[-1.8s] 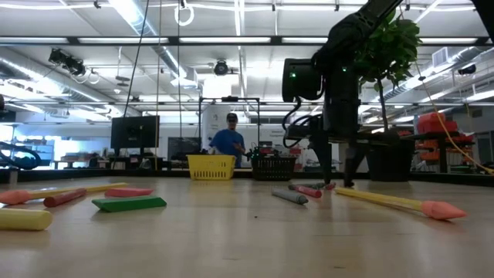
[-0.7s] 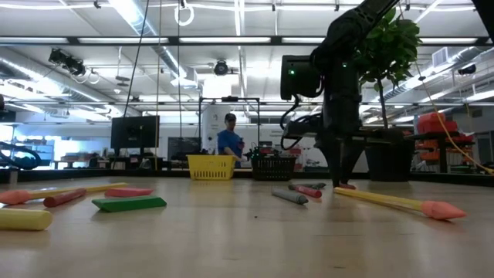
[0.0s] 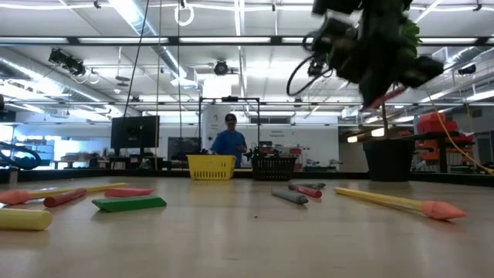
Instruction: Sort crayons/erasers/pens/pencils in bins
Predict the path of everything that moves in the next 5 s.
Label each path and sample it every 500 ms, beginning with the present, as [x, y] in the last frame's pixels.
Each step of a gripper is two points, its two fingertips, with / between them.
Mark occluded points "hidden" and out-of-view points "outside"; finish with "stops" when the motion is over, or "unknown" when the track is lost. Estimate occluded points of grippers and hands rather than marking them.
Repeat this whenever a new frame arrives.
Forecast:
robot's right gripper: [369, 107]/[372, 107] outside outside outside outside [398, 64]/[421, 77] [290, 129]/[308, 135] [236, 98]/[250, 108] [259, 119]/[276, 126] [298, 177]/[319, 179] [304, 188]/[323, 189]

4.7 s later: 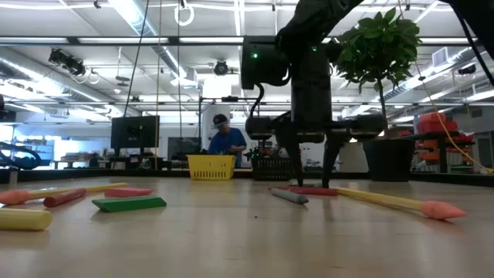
gray crayon: [306, 186] [305, 186] [303, 185] [283, 184] [266, 183] [259, 183] [254, 182] stops
robot's right gripper: [301, 188]/[322, 189] [305, 189]/[322, 189] [311, 187]/[315, 187] [334, 144]/[338, 145] outside outside outside [328, 39]/[336, 54] [252, 68]/[256, 75] [241, 108]/[242, 114] [235, 122]/[234, 126]

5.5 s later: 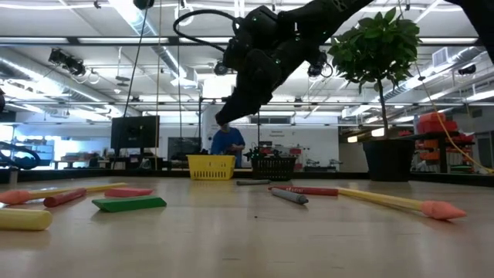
gray crayon: [254, 182] [254, 182] [254, 182] [256, 182] [260, 183] [264, 183] [268, 175] [275, 161] [337, 101] [436, 41] [489, 19]
robot's right gripper: [219, 115]/[219, 119] [217, 114]/[218, 118] [222, 125]/[222, 128] [251, 169]/[249, 168] [264, 183]/[263, 183] [261, 184]/[260, 184] [262, 187]/[262, 187] [268, 160]/[268, 160] [322, 99]/[322, 100] [440, 40]/[440, 43] outside

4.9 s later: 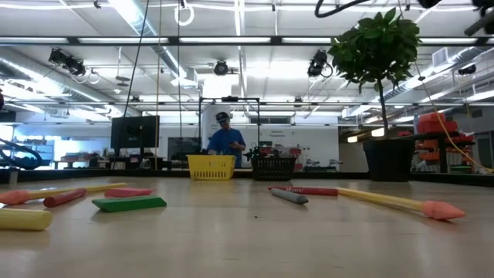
robot's right gripper: outside outside outside outside [450, 9]/[454, 30] [307, 73]/[309, 80] [289, 127]/[293, 130] [281, 157]/[286, 157] [272, 174]/[277, 172] [271, 183]/[277, 182] [285, 195]/[290, 194]

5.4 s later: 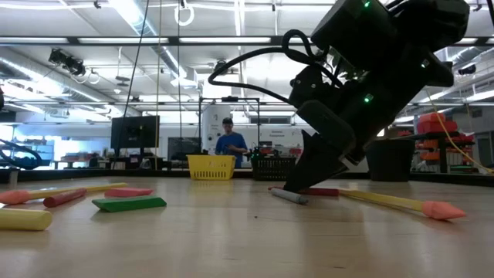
red crayon: [305, 191] [301, 139] [352, 59] hidden hidden hidden hidden hidden hidden hidden hidden
robot's right gripper: [293, 198]/[295, 198] [283, 144]/[284, 145] [358, 46]/[359, 51] outside outside outside outside outside outside outside outside

